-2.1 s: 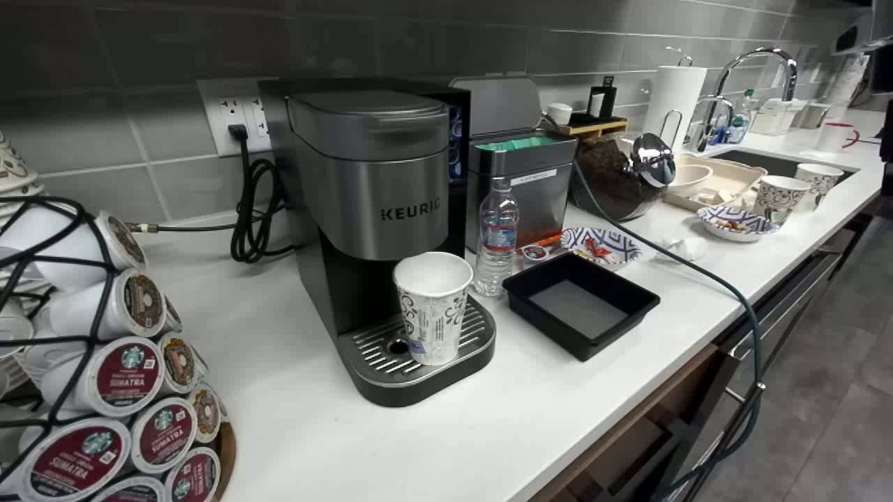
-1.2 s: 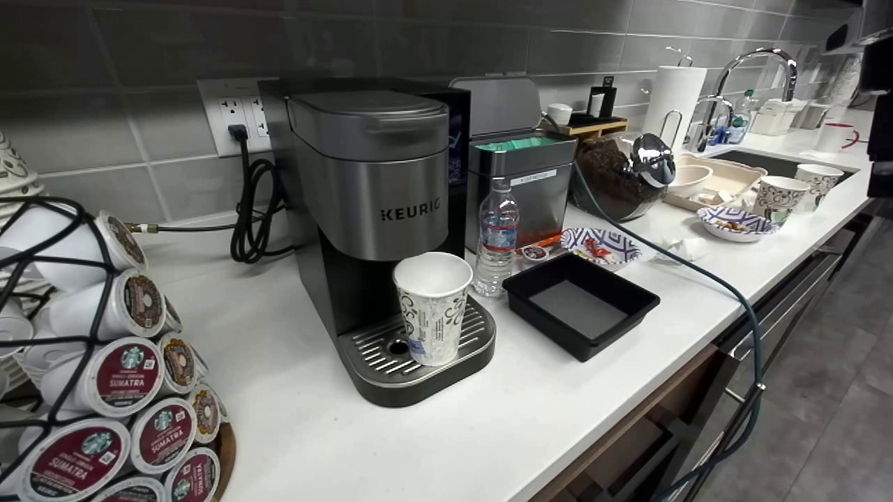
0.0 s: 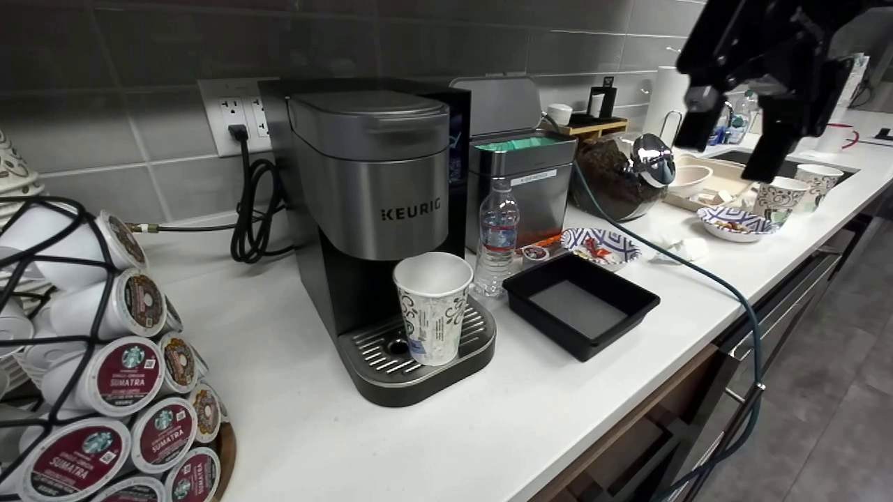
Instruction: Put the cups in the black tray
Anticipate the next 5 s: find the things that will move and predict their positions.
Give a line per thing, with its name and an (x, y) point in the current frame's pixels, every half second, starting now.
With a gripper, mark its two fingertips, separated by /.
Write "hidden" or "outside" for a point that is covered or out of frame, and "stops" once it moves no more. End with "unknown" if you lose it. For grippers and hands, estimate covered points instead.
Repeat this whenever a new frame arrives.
patterned paper cup: (434, 308) (434, 308) (434, 308) (434, 308) (434, 308) (438, 307) (444, 303) (444, 292) (491, 257) (562, 238) (585, 254)
gripper: (752, 181)/(691, 153) (597, 226)/(520, 193) (560, 264)/(491, 243) (545, 280)/(472, 258) (533, 274)/(466, 250) (527, 296)/(469, 276) (498, 296)/(478, 288) (474, 282)/(472, 281) (528, 245)/(526, 244) (599, 222)/(597, 221) (628, 240)/(625, 240)

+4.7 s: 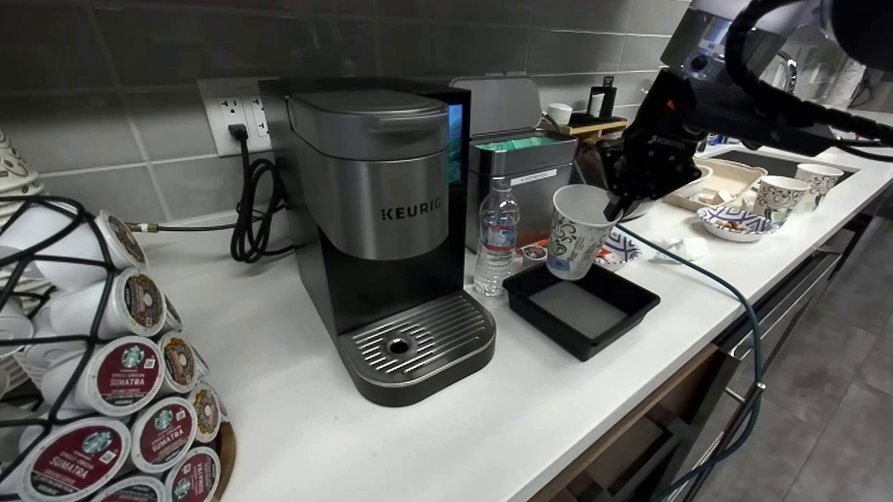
patterned paper cup: (579, 231) (588, 266) (573, 274) (549, 271) (538, 274) stops
gripper: (613, 217)/(611, 217) (627, 253)/(624, 253) (606, 265)/(604, 264) (576, 256)/(573, 255) (568, 264)/(565, 263) (580, 257)/(554, 246) (656, 194)/(596, 182) (677, 169)/(616, 158) (696, 166)/(641, 158) (771, 172)/(719, 166) (765, 170)/(713, 164)

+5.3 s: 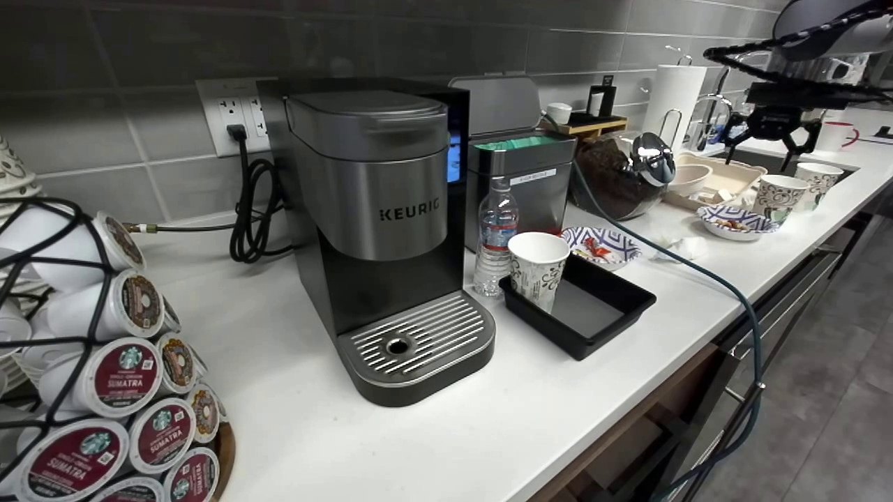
gripper: (782, 170)/(732, 164) (822, 172)/(773, 167) (827, 177)/(781, 169) (817, 167)/(774, 159) (836, 173)/(799, 169) (838, 176)/(807, 173) (855, 168)/(826, 162) (834, 168)/(795, 160) (817, 187)/(778, 180) (826, 193)/(791, 187) (809, 197)/(800, 196)

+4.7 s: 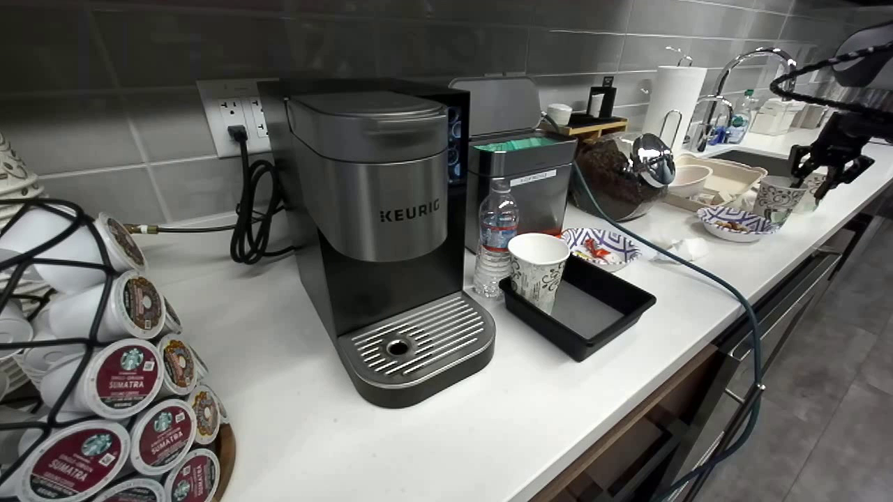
patterned paper cup: (777, 201) (781, 201) (791, 185) (806, 165) (816, 161) (817, 197) (827, 214) (781, 213) (726, 209) (671, 205) (653, 235)
gripper: (820, 196)/(794, 192) (805, 196)/(804, 196) (817, 175)/(815, 175) (837, 141)/(836, 141) (838, 140)/(838, 140) (838, 188)/(837, 188) (847, 198)/(847, 198) (812, 193)/(811, 194) (725, 186)/(725, 187) (676, 181)/(676, 182) (666, 211)/(666, 212)

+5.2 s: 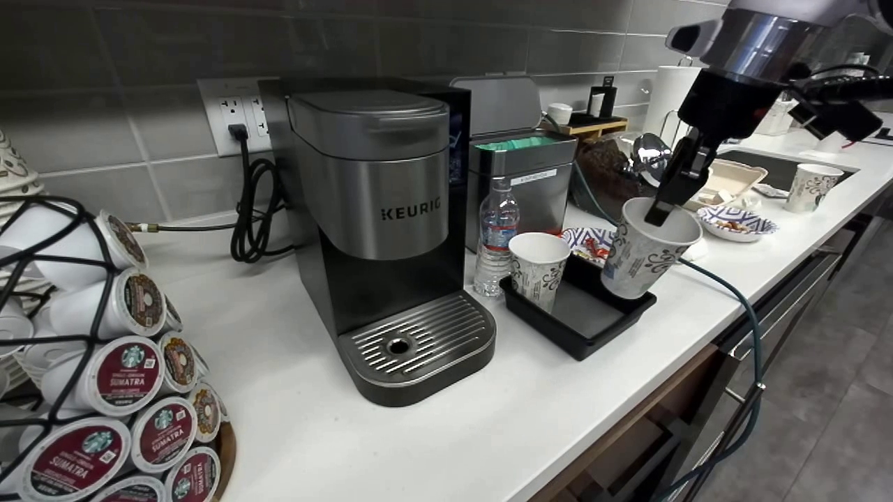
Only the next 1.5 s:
patterned paper cup: (647, 248) (617, 249) (613, 268) (611, 279)
gripper: (653, 220)/(653, 221) (623, 221)/(623, 222) (616, 240)/(616, 241) (618, 254)/(618, 255)

